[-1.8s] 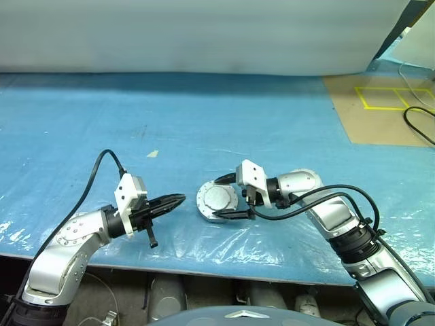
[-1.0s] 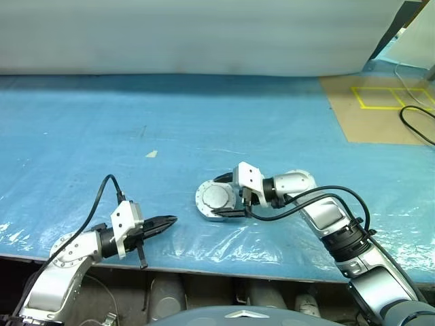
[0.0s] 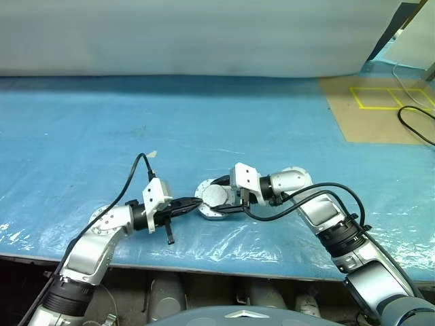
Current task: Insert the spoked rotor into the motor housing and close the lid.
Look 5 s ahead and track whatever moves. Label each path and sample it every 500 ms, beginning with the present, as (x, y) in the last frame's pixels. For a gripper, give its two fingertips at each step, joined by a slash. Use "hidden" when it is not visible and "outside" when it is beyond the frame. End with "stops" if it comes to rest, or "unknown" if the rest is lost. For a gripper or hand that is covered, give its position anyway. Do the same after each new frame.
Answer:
round silver motor housing with lid: (215, 199) (219, 197) (221, 196) (222, 197) (222, 197) (221, 196) (220, 195) (220, 194) (217, 187) (208, 188) (202, 167)
left gripper: (203, 201)/(200, 199) (207, 198)/(204, 196) (208, 197)/(206, 195) (210, 198)/(208, 196) (210, 198)/(208, 196) (209, 199)/(207, 197) (207, 199)/(205, 197) (206, 198)/(204, 196) (204, 192)/(202, 190) (196, 167)/(194, 165) (180, 160)/(177, 164)
right gripper: (210, 209)/(210, 183) (213, 206)/(215, 181) (223, 202)/(226, 179) (242, 188)/(244, 189) (232, 198)/(236, 201) (230, 192)/(235, 196) (231, 191)/(235, 194) (229, 188)/(234, 192) (227, 181)/(232, 187) (220, 185)/(224, 190) (215, 164)/(219, 171)

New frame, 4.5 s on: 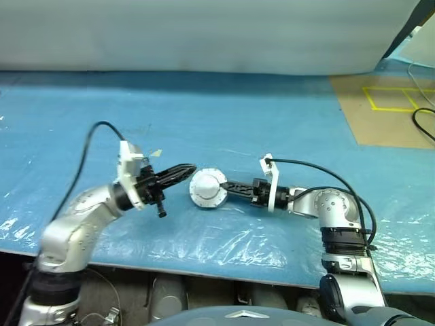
round silver motor housing with lid: (208, 188) (202, 167) (197, 148) (194, 138) (192, 136) (194, 135) (182, 129) (148, 132) (128, 140) (124, 144) (125, 144)
left gripper: (196, 167)/(194, 165) (180, 160)/(177, 164) (170, 152)/(167, 161) (185, 138)/(184, 157) (198, 126)/(194, 149) (202, 122)/(198, 143) (189, 116)/(185, 137) (153, 119)/(152, 139) (121, 129)/(119, 149) (95, 137)/(91, 160) (145, 145)/(135, 147)
right gripper: (220, 185)/(224, 190) (215, 164)/(219, 171) (210, 146)/(214, 154) (209, 136)/(213, 146) (208, 133)/(212, 143) (209, 132)/(213, 143) (209, 129)/(210, 138) (207, 129)/(208, 138) (205, 129)/(207, 138) (204, 129)/(206, 138) (224, 135)/(228, 137)

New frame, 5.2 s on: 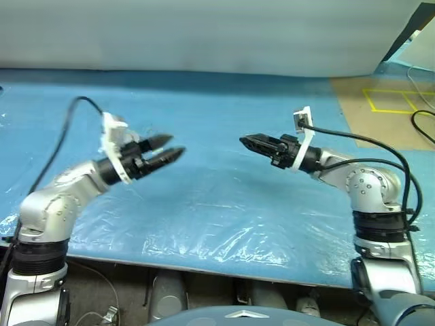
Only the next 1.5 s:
left gripper: (185, 149)/(173, 137) (192, 156)/(181, 142) (200, 164)/(189, 147) (205, 168)/(194, 151)
right gripper: (239, 139)/(244, 137) (240, 146)/(247, 140) (240, 153)/(249, 144) (239, 156)/(250, 145)

